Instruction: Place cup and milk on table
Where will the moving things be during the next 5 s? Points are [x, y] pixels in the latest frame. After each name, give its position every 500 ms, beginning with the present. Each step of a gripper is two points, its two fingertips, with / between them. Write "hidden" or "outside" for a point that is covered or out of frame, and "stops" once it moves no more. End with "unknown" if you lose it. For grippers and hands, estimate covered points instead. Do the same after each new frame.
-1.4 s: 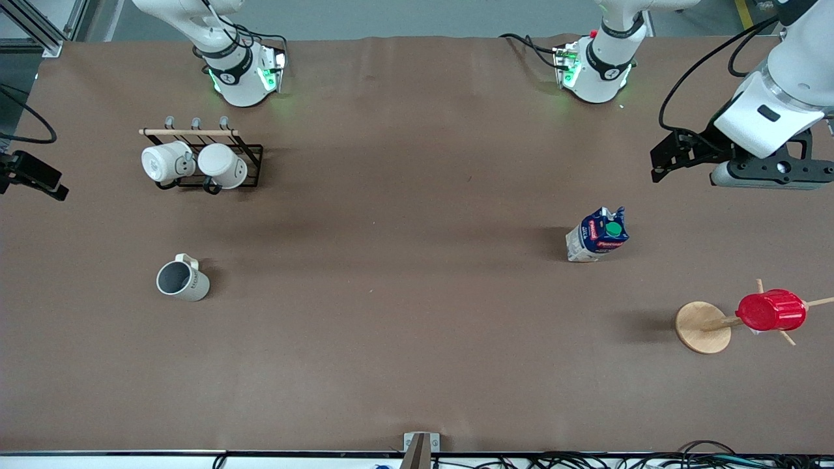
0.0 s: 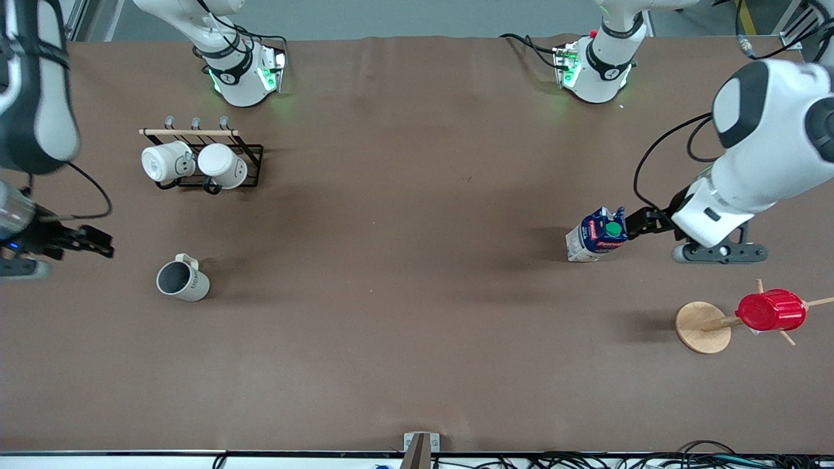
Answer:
grey mug: [182, 279] [182, 279] [182, 279] [184, 280] [249, 272] [347, 258] [427, 244] [446, 235] stops
blue and white milk carton: [596, 237] [596, 237] [596, 237] [596, 237] [596, 237] [596, 237] [585, 240] [546, 252] [501, 245] [486, 239] [486, 238]
robot's left gripper: [630, 236]/[674, 236] [609, 235]/[649, 236] [600, 231]/[637, 231] [598, 229]/[634, 230] [597, 229]/[634, 229] [602, 230]/[623, 230] [604, 230]/[621, 231] [556, 242]/[575, 244] [492, 239]/[510, 239] [484, 232]/[501, 232] [483, 230]/[501, 230]
robot's right gripper: [62, 254]/[108, 252] [124, 280]/[163, 276] [150, 282]/[172, 279] [163, 283]/[164, 283] [215, 276]/[217, 275] [354, 250]/[355, 251] [417, 239]/[419, 239] [428, 232]/[430, 232] [421, 230]/[444, 233] [340, 232]/[379, 246] [140, 233]/[187, 252]

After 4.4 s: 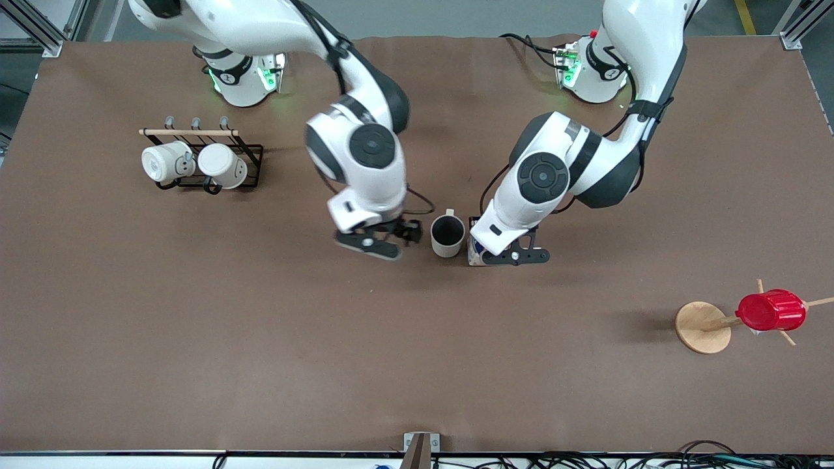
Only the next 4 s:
robot's left gripper: [485, 233]/[502, 233] [483, 231]/[500, 230] [483, 227]/[505, 229] [485, 227]/[525, 230] [560, 225]/[606, 224] [606, 208]/[657, 209] [659, 189]/[711, 189] [664, 182]/[718, 184] [662, 182]/[715, 183]
robot's right gripper: [365, 231]/[402, 242] [184, 237]/[229, 256] [57, 190]/[108, 205] [2, 169]/[53, 181] [7, 170]/[59, 179] stops

